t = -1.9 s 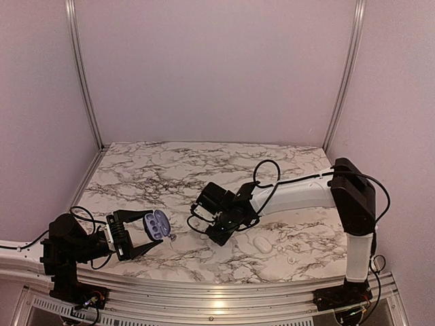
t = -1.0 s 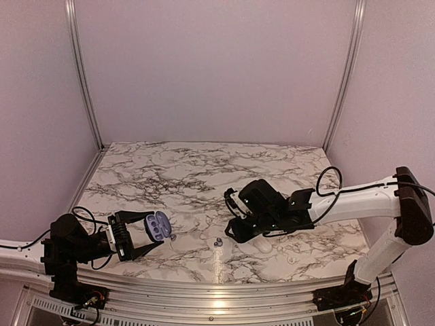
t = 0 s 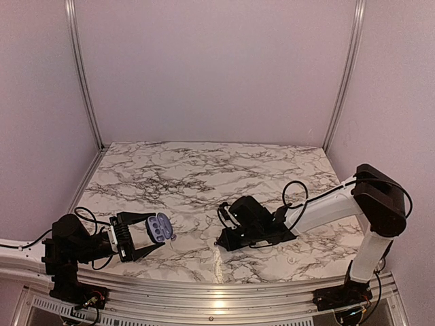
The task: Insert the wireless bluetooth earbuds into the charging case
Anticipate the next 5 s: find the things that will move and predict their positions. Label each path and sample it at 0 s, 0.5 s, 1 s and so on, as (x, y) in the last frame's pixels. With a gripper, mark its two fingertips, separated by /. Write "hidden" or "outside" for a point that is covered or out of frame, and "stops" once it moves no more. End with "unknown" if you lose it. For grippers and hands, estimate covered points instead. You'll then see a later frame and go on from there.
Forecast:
shiny purple earbud: (217, 242) (213, 241) (209, 240) (209, 240) (210, 240) hidden hidden (200, 226) (199, 229) (210, 236) (217, 242)
robot's right gripper: (219, 242)/(223, 241) (215, 238)/(219, 237) (205, 233)/(210, 232) (207, 233)/(218, 229) (210, 241)/(217, 239) (204, 238)/(209, 236) (204, 238)/(206, 237) (205, 223)/(206, 223) (201, 228)/(202, 227) (213, 243)/(215, 241) (209, 240)/(218, 231)

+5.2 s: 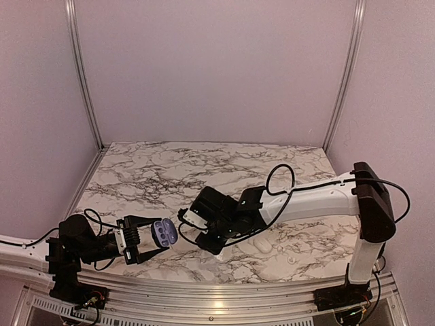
shiny purple earbud: hidden hidden hidden hidden hidden (219, 234) (218, 232) (215, 229) (208, 232) (203, 234) (199, 235)
robot's right gripper: (202, 246)/(209, 235) (212, 255)/(217, 244) (216, 252)/(221, 241) (215, 246)/(221, 235) (229, 217)/(237, 214) (225, 235)/(228, 234) (220, 230)/(222, 230) (215, 226)/(219, 225) (209, 231)/(214, 229) (206, 234)/(207, 234) (210, 215)/(210, 215)

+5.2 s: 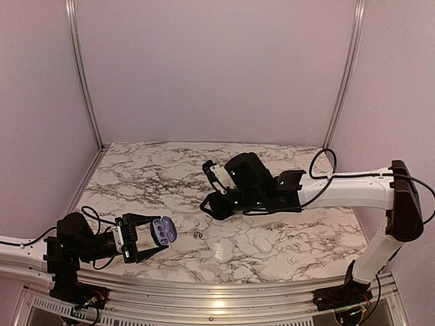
purple charging case: (163, 231) (162, 230) (162, 230) (162, 230) (164, 227) (167, 223) (158, 212) (154, 207) stops
shiny purple earbud: (198, 235) (198, 236) hidden hidden hidden hidden (135, 250) stops
robot's left gripper: (160, 218)/(167, 244) (157, 216)/(165, 242) (158, 217)/(166, 242) (159, 217)/(166, 243) (159, 218)/(167, 244) (163, 212)/(172, 236) (149, 199)/(162, 221) stops
robot's right gripper: (201, 208)/(209, 205) (194, 236)/(201, 225) (197, 241)/(202, 232) (197, 235)/(198, 234) (195, 207)/(196, 207) (182, 204)/(183, 203) (184, 229)/(192, 220) (176, 242)/(183, 233) (171, 240)/(176, 234) (173, 238)/(174, 237) (185, 201)/(186, 200)

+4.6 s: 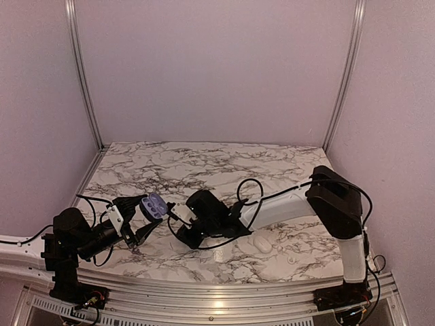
purple charging case: (154, 207) (155, 208) (160, 226) (162, 232) hidden hidden hidden hidden (158, 216) (159, 212) (159, 211)
robot's left gripper: (147, 197)/(160, 218) (148, 199)/(161, 220) (155, 214)/(164, 239) (157, 219)/(166, 244) (155, 215)/(165, 240) (153, 213)/(163, 237) (154, 215)/(163, 239) (153, 211)/(163, 235) (151, 204)/(162, 228) (154, 202)/(166, 225) (154, 201)/(167, 223)
robot's right gripper: (178, 236)/(179, 235) (183, 197)/(185, 196) (165, 218)/(166, 216) (161, 231)/(162, 229) (159, 237)/(160, 235) (152, 233)/(154, 229) (150, 234)/(154, 226) (137, 210)/(145, 198) (177, 220)/(185, 212) (164, 218)/(174, 212) (161, 212)/(169, 208)

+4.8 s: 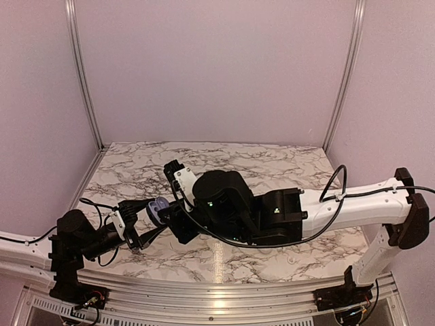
purple charging case: (159, 211) (159, 210) (158, 209) (160, 209) (160, 209) (160, 209) (151, 197) (126, 182) (116, 177) (115, 178) (123, 182)
shiny purple earbud: (163, 215) (163, 213) (162, 212) (163, 212) (163, 212) hidden (154, 202) (129, 186) (118, 180) (117, 181) (125, 186)
robot's left gripper: (155, 201)/(167, 224) (154, 200)/(167, 222) (153, 198)/(167, 220) (155, 199)/(168, 220) (155, 199)/(168, 220) (155, 199)/(168, 221) (141, 189)/(158, 206) (115, 174)/(135, 186) (107, 173)/(125, 184) (107, 174)/(125, 185) (114, 177)/(131, 190)
robot's right gripper: (160, 213)/(170, 207) (162, 211)/(170, 207) (164, 210)/(171, 207) (165, 215)/(168, 213) (164, 216)/(167, 214) (157, 210)/(165, 205) (165, 207)/(179, 196) (159, 249)/(167, 235) (128, 249)/(135, 235) (134, 251)/(137, 246) (148, 251)/(149, 250)

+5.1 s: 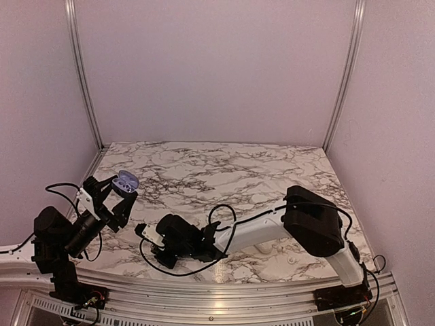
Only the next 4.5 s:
purple charging case: (125, 183) (138, 193) (153, 207) (159, 214) (158, 214) (154, 209) (146, 199) (140, 192) stops
shiny purple earbud: (128, 187) (140, 198) (155, 212) hidden (157, 219) (155, 214) (148, 204) (143, 197) stops
robot's left gripper: (118, 179)/(136, 193) (133, 186)/(148, 206) (148, 197)/(161, 219) (156, 205)/(166, 229) (151, 202)/(161, 227) (148, 196)/(160, 218) (138, 188)/(154, 207) (133, 185)/(149, 201) stops
robot's right gripper: (154, 250)/(155, 249) (175, 234)/(176, 233) (188, 242)/(189, 240) (165, 226)/(166, 222) (152, 200)/(154, 198) (170, 205)/(180, 191) (185, 261)/(196, 250) (187, 285)/(201, 280) (178, 290)/(192, 287) (190, 295)/(202, 292)

